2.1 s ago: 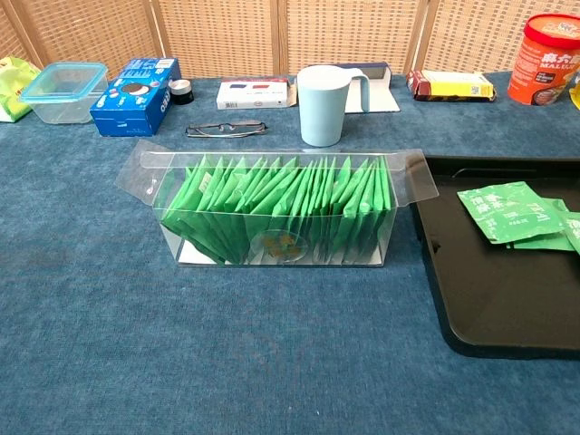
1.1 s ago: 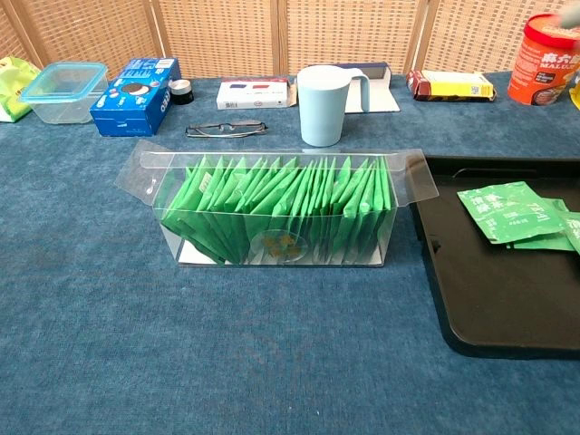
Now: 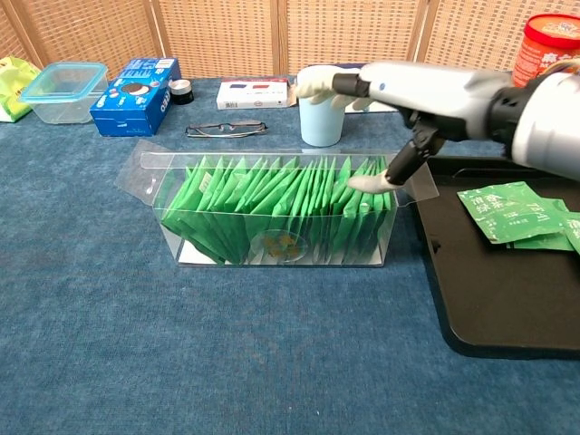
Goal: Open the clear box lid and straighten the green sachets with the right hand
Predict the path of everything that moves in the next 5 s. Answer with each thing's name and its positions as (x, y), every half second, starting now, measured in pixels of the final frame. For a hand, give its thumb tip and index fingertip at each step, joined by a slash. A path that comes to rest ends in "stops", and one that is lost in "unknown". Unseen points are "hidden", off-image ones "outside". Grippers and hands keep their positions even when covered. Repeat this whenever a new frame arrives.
clear plastic box with hinged lid: (277, 205) (277, 199) (277, 192) (282, 189) (295, 190) stops
green tea sachet: (326, 208) (326, 207) (327, 207) (332, 210) (343, 213) (345, 214) (345, 214) (345, 214) (345, 214) (342, 214) (337, 215)
right robot hand: (348, 183)/(295, 92) (337, 155)/(295, 111) (340, 111)/(313, 110) (350, 92)/(334, 111) (360, 92)/(340, 107) (368, 101)/(334, 73) (356, 113)/(314, 42) (347, 152)/(294, 81) (345, 193)/(284, 135) (337, 205)/(278, 156) (327, 207)/(273, 165)

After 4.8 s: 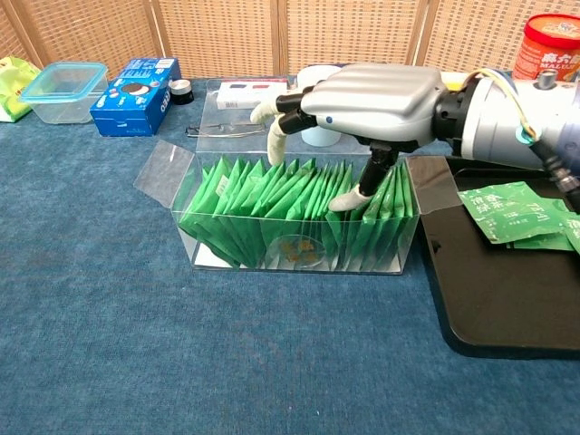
green tea sachet: (339, 215) (334, 215) (333, 214) (324, 204) (321, 199) (322, 198) (322, 198) (321, 198) (321, 197) (322, 196) (322, 180)
right robot hand: (330, 207)/(275, 163) (323, 207)/(269, 167) (321, 207)/(272, 170) (310, 188)/(270, 165) (308, 176)/(282, 169) (308, 172)/(293, 174) (311, 172)/(289, 171) (310, 165)/(287, 169) (312, 159)/(289, 166) (312, 160)/(302, 169) (314, 142)/(305, 151)

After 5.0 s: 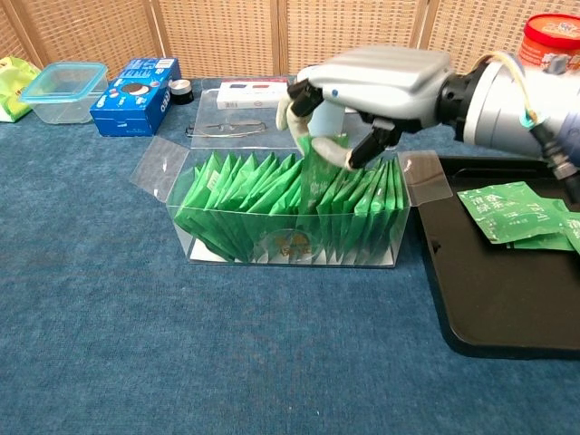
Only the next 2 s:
green tea sachet: (322, 180) (367, 107) (511, 83) (519, 174) (494, 195)
right robot hand: (314, 142)/(305, 151) (371, 69)/(361, 69) (514, 39)/(503, 42) outside outside

